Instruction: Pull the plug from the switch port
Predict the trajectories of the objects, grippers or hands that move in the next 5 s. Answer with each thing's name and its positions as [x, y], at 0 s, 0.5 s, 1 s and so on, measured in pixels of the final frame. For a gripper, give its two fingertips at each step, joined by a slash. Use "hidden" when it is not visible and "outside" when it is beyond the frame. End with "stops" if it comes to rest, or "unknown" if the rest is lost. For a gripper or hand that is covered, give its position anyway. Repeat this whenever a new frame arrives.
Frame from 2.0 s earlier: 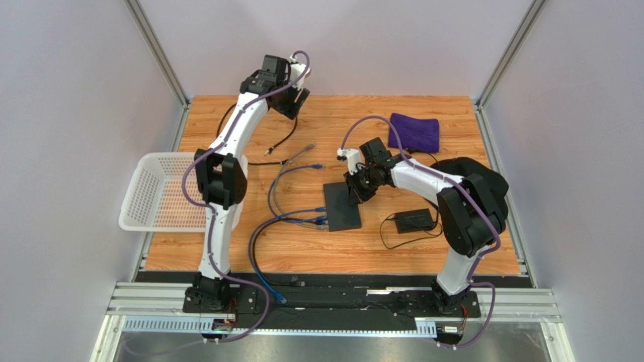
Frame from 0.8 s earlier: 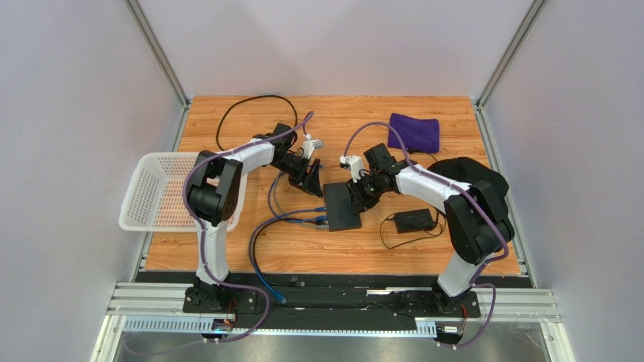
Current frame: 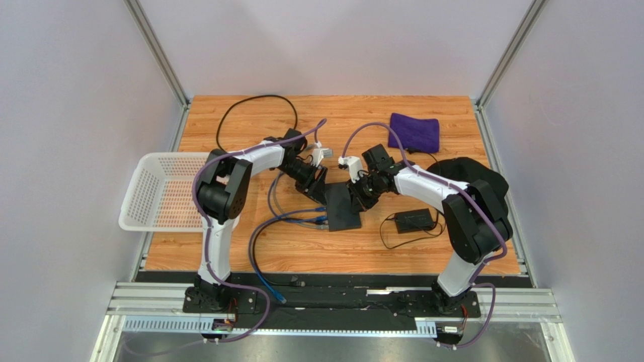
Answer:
left gripper: [317, 199]/[325, 201] [320, 204]/[327, 203] [322, 206]/[328, 205] [322, 207]/[328, 206] [323, 208]/[329, 207] [322, 208]/[328, 207] [321, 209]/[326, 208] [322, 209]/[327, 208] [323, 212]/[328, 210] stops

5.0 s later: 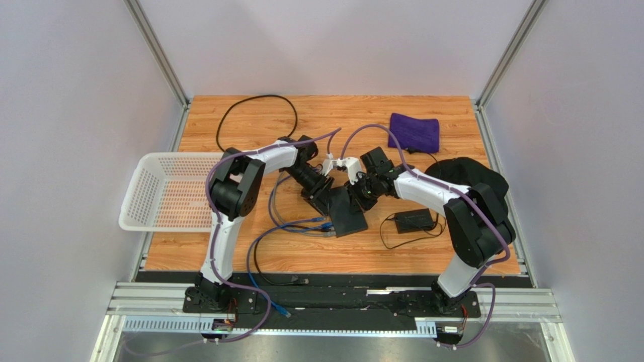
blue ethernet cable: [271, 256] [271, 256] [271, 256] [271, 256] [271, 256] [270, 255] [293, 202] [268, 130] [253, 135] stops
left gripper: [323, 216]/[329, 213] [281, 206]/[292, 207] [262, 229]/[274, 223] [265, 229]/[274, 224] [267, 230]/[273, 226] [266, 229]/[271, 226] [274, 180]/[281, 179] [250, 116]/[256, 113] [254, 119]/[265, 112] [277, 148]/[293, 143] [296, 204]/[309, 209]

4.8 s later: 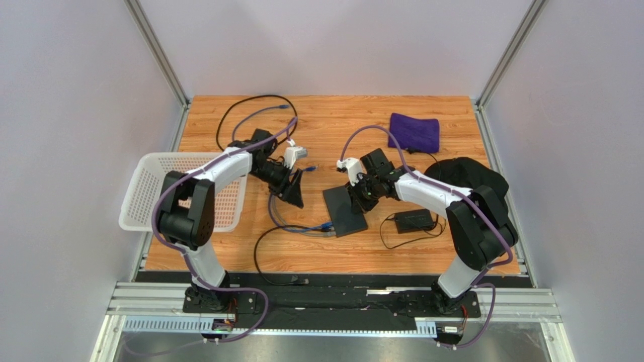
black ethernet cable: [279, 253] [279, 253] [280, 250] [282, 241] stops
left gripper: [288, 201]/[303, 207] [314, 211]/[324, 213] [328, 212]/[335, 210] stops

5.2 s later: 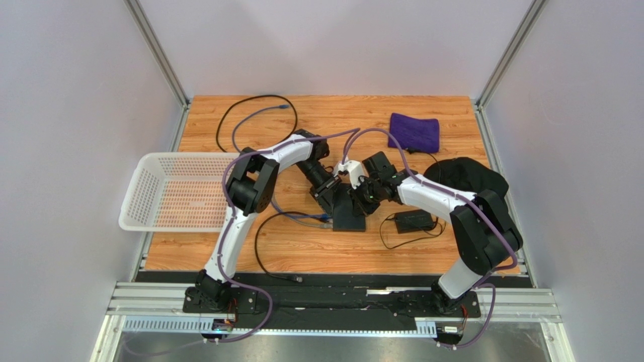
black ethernet cable: [279, 241] [276, 245] [280, 238] [280, 242] [279, 242] [281, 237] [264, 251] stops
left gripper: [328, 214]/[333, 212] [326, 218]/[331, 216] [329, 212]/[334, 210] [323, 207]/[328, 206] [325, 205]/[330, 204] [330, 183]/[335, 182] [320, 123]/[326, 121] [302, 151]/[308, 150] [299, 203]/[310, 204] [307, 216]/[318, 217] [316, 217]/[322, 217]
right gripper: [356, 214]/[362, 216] [355, 214]/[361, 216] [356, 214]/[362, 216] [355, 214]/[361, 216] [355, 214]/[361, 216] [355, 214]/[361, 216] [354, 211]/[360, 213] [356, 213]/[362, 215] [360, 210]/[366, 212] [360, 210]/[366, 212] [369, 209]/[375, 210]

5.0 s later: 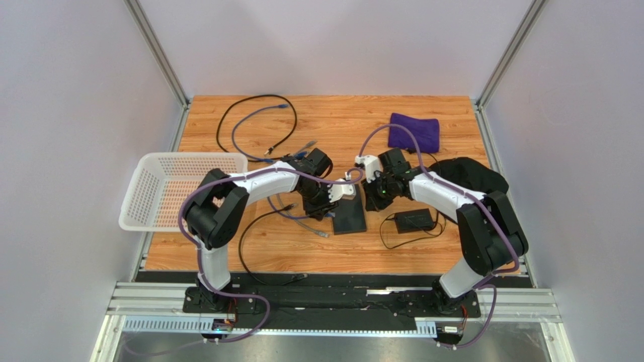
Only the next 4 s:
blue ethernet cable: [288, 193] [300, 165] [283, 116] [279, 133] stops
grey ethernet cable: [294, 192] [297, 191] [302, 189] [302, 189] [302, 189] [302, 189] [304, 189] [310, 173] [313, 164]
black ethernet cable: [264, 251] [270, 232] [268, 166] [269, 150] stops
left gripper: [316, 219]/[322, 219] [317, 162]/[324, 161] [293, 110]/[301, 106] [293, 129]/[318, 118] [300, 169]/[319, 146] [287, 182]/[303, 181] [287, 185]/[293, 187] [295, 155]/[299, 155] [283, 132]/[293, 114]
right gripper: [368, 209]/[374, 210] [374, 207]/[380, 208] [375, 206]/[382, 207] [376, 208]/[383, 209] [376, 209]/[383, 210] [376, 209]/[383, 210] [377, 211]/[384, 212] [377, 209]/[384, 210] [378, 199]/[390, 197]

